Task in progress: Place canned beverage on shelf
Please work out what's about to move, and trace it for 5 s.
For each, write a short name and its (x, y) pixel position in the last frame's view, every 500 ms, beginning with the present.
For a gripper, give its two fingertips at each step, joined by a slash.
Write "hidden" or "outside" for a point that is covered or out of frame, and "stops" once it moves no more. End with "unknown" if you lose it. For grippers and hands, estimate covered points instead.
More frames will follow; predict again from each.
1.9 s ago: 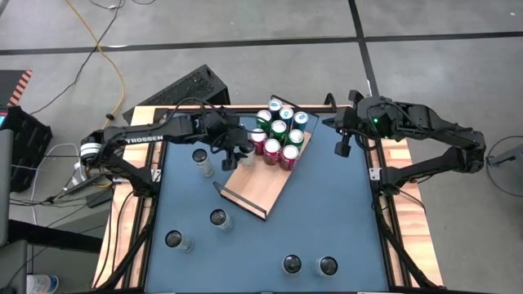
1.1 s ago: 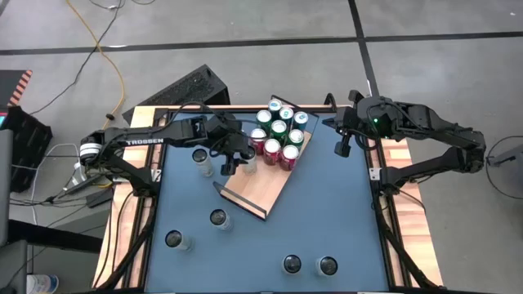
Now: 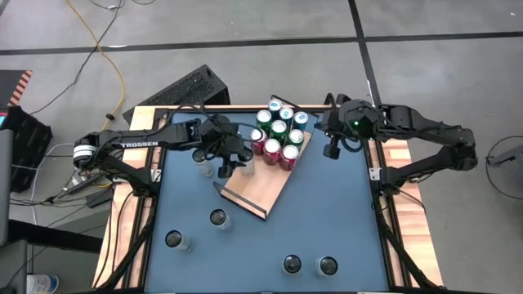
robot's left gripper: (247, 151)/(246, 164) (247, 150)/(246, 165) (247, 151)/(245, 166) (246, 144)/(246, 160) (246, 147)/(245, 162) (247, 148)/(245, 165) (242, 141)/(241, 160) (225, 128)/(228, 148) (205, 124)/(210, 147) (199, 131)/(203, 154) (199, 134)/(203, 158)
robot's right gripper: (314, 126)/(314, 125) (314, 126)/(314, 125) (312, 131)/(315, 120) (312, 132)/(316, 120) (312, 132)/(316, 120) (312, 134)/(315, 122) (311, 134)/(315, 121) (267, 146)/(267, 142) (238, 166)/(238, 166) (233, 168)/(233, 168) (237, 161)/(237, 161)

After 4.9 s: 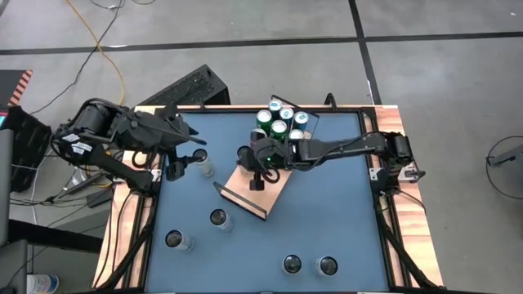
robot's left gripper: (199, 134)/(203, 157) (199, 134)/(203, 156) (199, 133)/(204, 156) (199, 133)/(203, 156) (194, 135)/(199, 157) (189, 127)/(198, 147) (202, 140)/(210, 157) (204, 146)/(208, 164) (201, 148)/(204, 165) (201, 153)/(204, 169) (202, 154)/(205, 165)
robot's right gripper: (237, 162)/(237, 162) (241, 169)/(241, 169) (241, 167)/(241, 167) (242, 162)/(242, 162) (241, 163)/(241, 163) (236, 153)/(235, 150) (258, 141)/(255, 124) (271, 140)/(268, 124) stops

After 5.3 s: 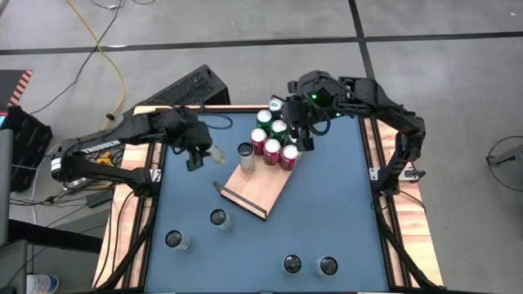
silver can with dark top: (212, 150) (233, 150) (255, 150) (264, 153) (263, 157) (263, 159) (263, 161) stops
robot's left gripper: (208, 141)/(211, 153) (208, 116)/(211, 130) (251, 126)/(249, 142) (266, 141)/(261, 155) (265, 145)/(260, 158) (267, 149)/(262, 161) (267, 151)/(263, 163) (267, 154)/(263, 166) stops
robot's right gripper: (276, 133)/(274, 117) (290, 127)/(289, 111) (303, 125)/(303, 109) (308, 130)/(307, 114) (311, 132)/(309, 116) (311, 132)/(310, 116) (313, 133)/(311, 117) (313, 133)/(311, 117) (316, 132)/(315, 115) stops

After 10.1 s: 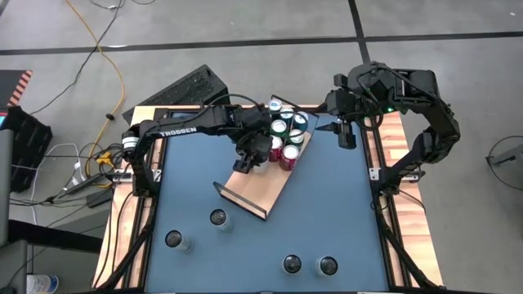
robot's left gripper: (265, 151)/(260, 166) (266, 150)/(262, 165) (270, 144)/(268, 160) (240, 129)/(240, 145) (238, 162)/(239, 173) (241, 180)/(242, 191) (229, 207)/(223, 221) (203, 241)/(191, 256) (205, 232)/(196, 248) (207, 228)/(199, 244) (207, 228)/(199, 243)
robot's right gripper: (315, 128)/(315, 111) (315, 128)/(315, 111) (315, 128)/(315, 112) (317, 129)/(316, 113) (313, 131)/(312, 115) (320, 178)/(313, 161) (310, 224)/(306, 206) (286, 269)/(280, 251) (289, 276)/(279, 251) (292, 279)/(282, 256) (292, 273)/(287, 258)

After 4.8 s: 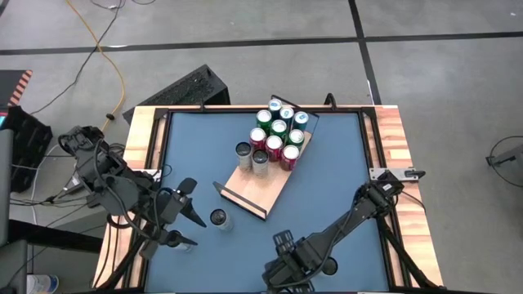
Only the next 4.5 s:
silver can with dark top: hidden hidden hidden (285, 183) (281, 174) (278, 173) (275, 172) stops
robot's left gripper: (207, 228)/(199, 243) (208, 226)/(200, 242) (212, 214)/(207, 231) (218, 192)/(217, 208) (220, 186)/(219, 201) stops
robot's right gripper: (291, 274)/(284, 256) (298, 265)/(292, 251) (290, 219)/(281, 205) (296, 184)/(286, 174) (285, 183)/(276, 173) (280, 183)/(273, 172) (281, 181)/(273, 170) (279, 182)/(271, 171) (279, 180)/(271, 167) (279, 180)/(270, 166)

